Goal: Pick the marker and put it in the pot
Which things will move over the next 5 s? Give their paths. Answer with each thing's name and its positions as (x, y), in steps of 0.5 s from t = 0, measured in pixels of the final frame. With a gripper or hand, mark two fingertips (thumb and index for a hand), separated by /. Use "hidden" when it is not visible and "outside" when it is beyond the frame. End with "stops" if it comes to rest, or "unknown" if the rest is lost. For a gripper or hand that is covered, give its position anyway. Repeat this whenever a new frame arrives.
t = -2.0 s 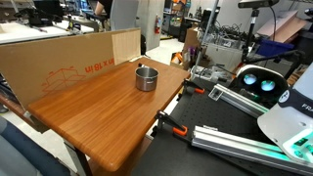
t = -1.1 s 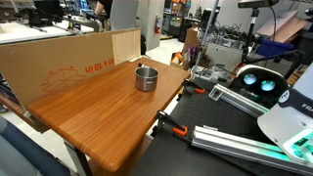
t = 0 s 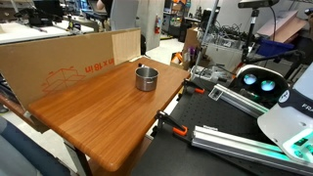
white marker with black cap: (145, 67) (145, 67) (145, 67) (145, 67) (145, 67) (145, 67) (145, 67) (146, 67) (146, 67) (147, 64) (148, 55)
operator's hand: outside (296, 10)/(290, 9) (282, 34)/(277, 31) (273, 55)/(269, 53) (273, 68)/(269, 67) (278, 74)/(273, 73) (282, 77)/(277, 76) (283, 78)/(278, 77) (283, 78)/(278, 76) (280, 65)/(276, 64) (292, 52)/(287, 50)
gripper: outside outside (195, 3)/outside (171, 30)/(160, 28) (160, 46)/(147, 47) (157, 56)/(145, 59) (154, 63)/(142, 67) (152, 67)/(143, 71) (149, 68)/(146, 69) (146, 66)/(143, 67) (146, 54)/(143, 55)

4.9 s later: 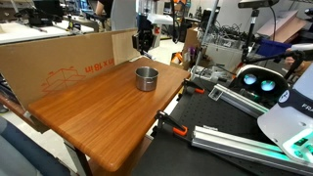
white marker with black cap: (147, 55) (152, 54) (148, 57) (149, 64) (150, 68) (149, 69) (148, 70) (146, 71) (144, 71) stops
operator's hand: (290, 53)/(286, 51) (302, 50)/(298, 47) (307, 52)/(303, 48) (308, 57)/(304, 54) (308, 61)/(305, 58) (307, 64)/(303, 61) (306, 66)/(302, 64) (307, 63)/(303, 60) (307, 55)/(303, 51) (303, 51)/(300, 48) (293, 59)/(289, 57)
gripper: (145, 55)/(142, 56) (148, 52)/(145, 52) (142, 53)/(139, 54) (143, 58)/(141, 60) (141, 65)/(139, 67) (141, 69)/(139, 71) (146, 73)/(142, 77) (146, 72)/(141, 78) (142, 72)/(140, 74) (136, 57)/(133, 59) (140, 52)/(137, 53)

